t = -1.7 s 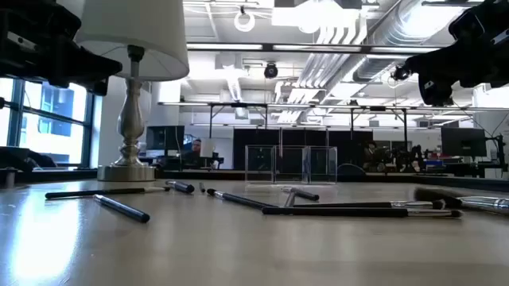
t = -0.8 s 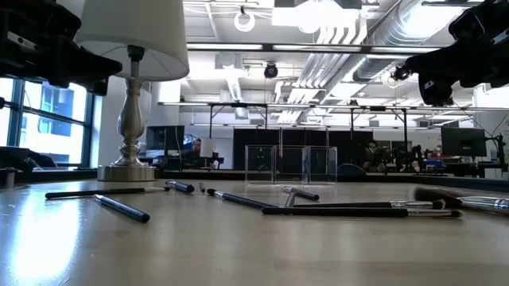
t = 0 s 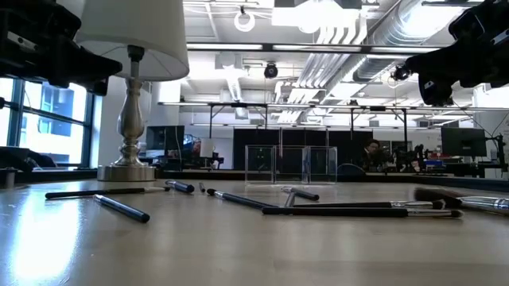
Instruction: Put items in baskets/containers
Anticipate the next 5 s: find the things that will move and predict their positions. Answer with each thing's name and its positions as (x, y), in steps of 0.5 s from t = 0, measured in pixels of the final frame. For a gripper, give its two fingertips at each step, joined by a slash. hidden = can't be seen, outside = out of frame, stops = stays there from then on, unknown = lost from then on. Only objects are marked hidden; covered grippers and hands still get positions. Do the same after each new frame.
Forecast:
long thin black makeup brush: (107, 192) (107, 192) (107, 192) (107, 192) (107, 192) (107, 192) (107, 192) (107, 192) (107, 192) (102, 192) (74, 193)
robot's left gripper: (120, 70)/(120, 70) (120, 70)/(120, 70) (120, 70)/(120, 70) (121, 69)/(121, 69) (147, 76)/(147, 76) (206, 80)/(206, 80) (233, 58)/(233, 58) (184, 108)/(184, 108) (171, 120)/(191, 122) (156, 160)/(178, 162) (161, 190)/(184, 190)

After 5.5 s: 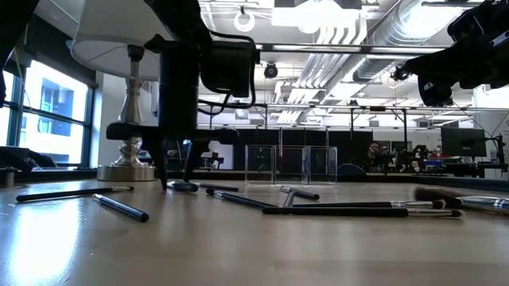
thick black makeup brush: (182, 186) (176, 185) (216, 146) (253, 110) (266, 109) (270, 117) (268, 136) (269, 165) (270, 178) stops
robot's left gripper: (166, 191)/(180, 191) (175, 189)/(180, 190) (218, 144)/(223, 144) (256, 93)/(259, 92) (277, 106)/(280, 105) (267, 113)/(270, 112) (267, 119)/(272, 119) (266, 120)/(272, 119) (269, 117)/(275, 116) (288, 97)/(293, 97) (282, 101)/(287, 101)

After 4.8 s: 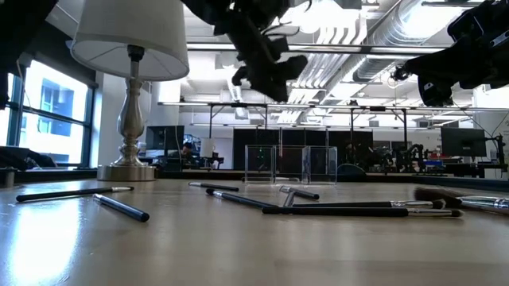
robot's left gripper: (280, 101)/(285, 101) (288, 111)/(294, 111) (325, 135)/(331, 133) (315, 136)/(321, 135) (321, 142)/(327, 141) (311, 119)/(316, 119) (293, 128)/(298, 128) (321, 111)/(327, 110) (341, 75)/(341, 75) (284, 67)/(284, 67) (210, 73)/(210, 73)
robot's right gripper: (407, 65)/(407, 65) (407, 65)/(407, 65) (407, 65)/(407, 65) (407, 65)/(407, 65) (407, 65)/(407, 65) (407, 65)/(407, 65) (407, 65)/(407, 65) (407, 65)/(407, 65) (407, 65)/(407, 65) (406, 65)/(406, 65) (402, 51)/(402, 51)

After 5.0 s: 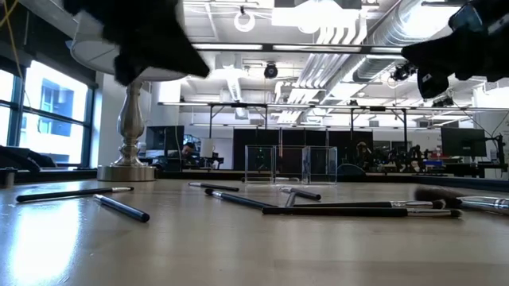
thick black makeup brush: (270, 179) (270, 179) (270, 179) (270, 179) (270, 179) (270, 179) (270, 179) (270, 179) (275, 160) (297, 118) (293, 120)
robot's left gripper: (210, 73)/(210, 73) (182, 86)/(182, 86) (185, 80)/(185, 80) (182, 89)/(182, 89) (181, 94)/(181, 94) stops
robot's right gripper: (402, 51)/(402, 51) (361, 33)/(361, 33) (307, 76)/(307, 76) (293, 118)/(295, 119) (294, 157)/(292, 158) (297, 177)/(294, 177) (293, 183)/(290, 182) (297, 184)/(296, 184) (296, 160)/(296, 160) (318, 118)/(318, 118) (320, 113)/(320, 113)

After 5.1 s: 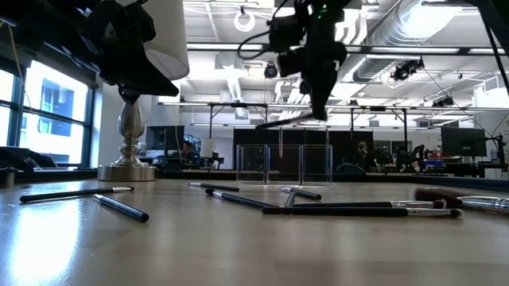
thick black makeup brush: (292, 120) (290, 137) (288, 136) (287, 161) (286, 181) (286, 183) (286, 184) (286, 184) (285, 184) (281, 184) (280, 184)
robot's left gripper: (178, 93)/(178, 93) (176, 94)/(176, 94) (176, 94)/(176, 94) (181, 94)/(181, 94) (181, 93)/(181, 93) (182, 95)/(182, 92) (181, 96)/(182, 91) (181, 97)/(183, 92) (181, 97)/(183, 93) (179, 101)/(181, 97) (177, 103)/(179, 99)
robot's right gripper: (317, 119)/(317, 119) (317, 133)/(317, 133) (314, 132)/(314, 133) (312, 130)/(311, 132) (313, 90)/(313, 91) (331, 52)/(331, 52) (350, 127)/(350, 127) (358, 167)/(359, 168) (327, 197)/(331, 192) (324, 197)/(329, 193) (314, 195)/(320, 191)

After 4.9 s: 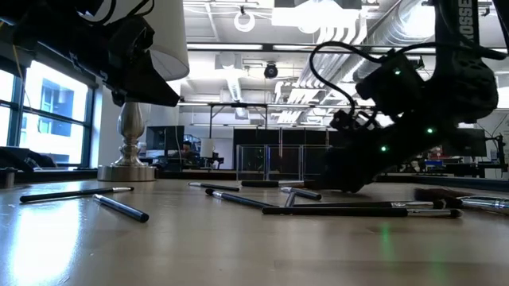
thick black makeup brush: (281, 184) (278, 184) (279, 117) (300, 86) (306, 76) (294, 59) (290, 55) (291, 55) (266, 65) (237, 87) (247, 89)
robot's left gripper: (177, 103)/(179, 99) (177, 103)/(179, 99) (195, 75)/(196, 71) (254, 66)/(256, 63) (283, 77)/(294, 73) (285, 82)/(298, 78) (303, 75)/(305, 73) (300, 74)/(303, 73) (277, 77)/(280, 75) (250, 104)/(252, 102) (267, 104)/(269, 102)
robot's right gripper: (316, 192)/(322, 188) (313, 197)/(313, 197) (317, 110)/(317, 110) (332, 60)/(332, 60) (341, 64)/(341, 64) (326, 47)/(326, 47) (326, 47)/(326, 47) (329, 40)/(326, 41) (380, 27)/(375, 33) (373, 21)/(370, 27) (373, 23)/(371, 28)

